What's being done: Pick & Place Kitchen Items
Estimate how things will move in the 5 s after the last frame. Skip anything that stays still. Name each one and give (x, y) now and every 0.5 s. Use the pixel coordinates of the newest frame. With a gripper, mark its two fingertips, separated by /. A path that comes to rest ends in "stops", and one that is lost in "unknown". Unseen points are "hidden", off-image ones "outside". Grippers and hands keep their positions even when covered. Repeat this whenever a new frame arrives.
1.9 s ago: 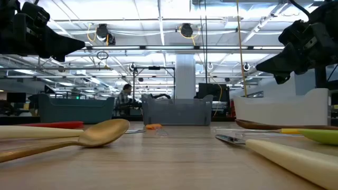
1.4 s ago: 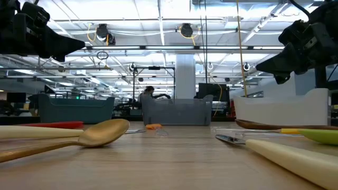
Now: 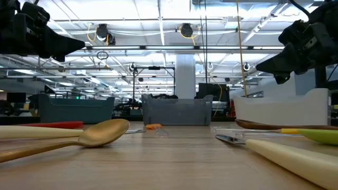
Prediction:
robot's left gripper: (85, 45)/(84, 44) (85, 45)/(84, 45) (85, 45)/(84, 44) (85, 45)/(84, 44) (85, 45)/(84, 44) (85, 45)/(84, 44) (85, 45)/(84, 45) (86, 49)/(84, 47) (91, 62)/(88, 57) (73, 110)/(74, 108) (76, 115)/(78, 112)
robot's right gripper: (260, 70)/(260, 70) (260, 70)/(260, 70) (260, 70)/(260, 70) (260, 70)/(260, 70) (260, 70)/(260, 70) (256, 49)/(256, 49) (252, 40)/(251, 41) (242, 44)/(241, 50) (238, 47)/(237, 54) (232, 47)/(231, 54) (230, 51)/(230, 56)

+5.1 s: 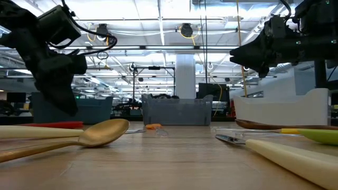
red spatula with clear handle: hidden hidden hidden hidden hidden (63, 86) (65, 89) (65, 95) (61, 104) hidden hidden
teal plastic bin: (72, 109) (72, 109) (72, 109) (72, 109) (72, 109) (72, 109) (70, 109) (65, 109) (54, 109) stops
robot's left gripper: (75, 116)/(76, 112) (74, 102)/(74, 99) (72, 122)/(72, 122) (75, 130)/(77, 130) (73, 132)/(73, 132) (94, 98)/(94, 98) (104, 78)/(104, 78) (91, 97)/(91, 97) (91, 105)/(91, 105) (96, 102)/(97, 102) (105, 81)/(107, 78)
robot's right gripper: (230, 51)/(230, 56) (230, 51)/(230, 56) (230, 51)/(230, 56) (230, 51)/(230, 56) (230, 51)/(230, 56) (230, 51)/(230, 56) (230, 50)/(230, 55) (229, 50)/(229, 55) (229, 51)/(229, 56) (226, 41)/(226, 47) (194, 25)/(194, 30)

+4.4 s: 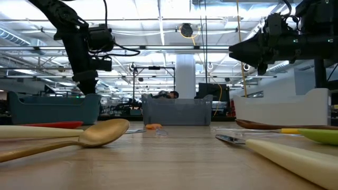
orange spatula with clear handle: (157, 130) (157, 130) (157, 130) (157, 130) (157, 130) (159, 130) (163, 129) (166, 128) (166, 126) (151, 119) (129, 110)
robot's left gripper: (95, 104)/(96, 105) (101, 85)/(104, 84) (124, 65)/(126, 57) (140, 74)/(143, 66) (156, 105)/(163, 98) (143, 127)/(157, 120) (146, 129)/(160, 123) (148, 130)/(153, 127) (150, 128)/(150, 128) (150, 106)/(150, 106) (121, 82)/(121, 82)
robot's right gripper: (229, 46)/(229, 51) (200, 18)/(200, 25) (190, 21)/(188, 26) (195, 17)/(192, 24) (206, 38)/(197, 46) (208, 45)/(199, 51) (208, 45)/(199, 50) (208, 45)/(199, 50) (208, 45)/(199, 50) (208, 46)/(199, 50) (209, 48)/(200, 53)

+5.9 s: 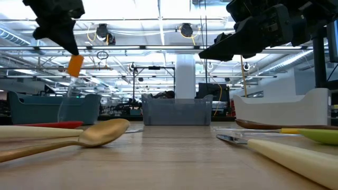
orange spatula with clear handle: (70, 88) (66, 88) (63, 88) hidden hidden hidden hidden hidden hidden hidden hidden
yellow spatula with clear handle: (263, 131) (263, 131) (263, 131) (263, 131) (263, 131) (263, 131) (263, 131) (263, 131) (261, 129) (256, 126) (235, 104)
robot's left gripper: (78, 55)/(78, 55) (74, 36)/(74, 36) (66, 58)/(66, 58) (76, 82)/(76, 82) (78, 100)/(79, 101) (80, 102)/(81, 105) (100, 74)/(102, 75) (135, 47)/(137, 46) (137, 47)/(139, 47) (137, 49)/(139, 48) (147, 48)/(149, 46)
robot's right gripper: (211, 51)/(201, 55) (210, 50)/(201, 55) (210, 50)/(201, 55) (211, 51)/(201, 56) (211, 52)/(201, 56) (211, 52)/(202, 56) (226, 55)/(216, 64) (305, 112)/(288, 118) (312, 137)/(296, 136) (299, 143)/(293, 141) (279, 121)/(277, 121)

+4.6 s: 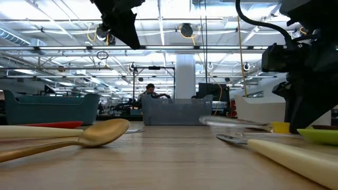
yellow spatula with clear handle: (255, 126) (230, 98) (219, 90) (217, 95) (201, 92) (166, 79) (130, 66) (91, 65) (63, 80) (60, 96) hidden
robot's left gripper: (137, 49)/(139, 48) (154, 48)/(157, 46) (193, 66)/(194, 63) (194, 93)/(195, 92) (193, 95)/(193, 94) (180, 103)/(180, 102) (126, 63)/(126, 63) (59, 49)/(59, 49) (38, 67)/(39, 67) (42, 100)/(43, 100) (40, 105)/(44, 105)
robot's right gripper: (300, 144)/(297, 143) (258, 108)/(257, 108) (241, 107)/(240, 107) (238, 106)/(238, 106) (237, 106)/(236, 106) (235, 104)/(232, 103) (234, 102)/(231, 102) (231, 100)/(229, 100) stops

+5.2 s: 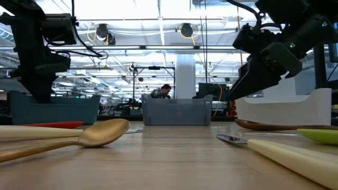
green spatula with clear handle: (294, 135) (294, 135) (294, 135) (294, 135) (294, 135) (300, 133) (282, 113) (244, 92) (216, 76) (207, 71) (204, 70)
robot's left gripper: (43, 104)/(47, 104) (94, 79)/(98, 75) (122, 37)/(122, 29) (133, 38)/(133, 30) (136, 46)/(136, 39) (137, 44)/(138, 37) (138, 40)/(139, 33) (158, 27)/(157, 19) (181, 43)/(182, 36) (179, 56)/(180, 51) (179, 53)/(180, 53)
robot's right gripper: (230, 98)/(227, 98) (225, 82)/(222, 85) (273, 85)/(260, 92) outside/(321, 113) outside outside (335, 139)/(331, 138) (253, 102)/(252, 102) (226, 86)/(225, 86) (218, 83)/(217, 83) (217, 84)/(216, 84)

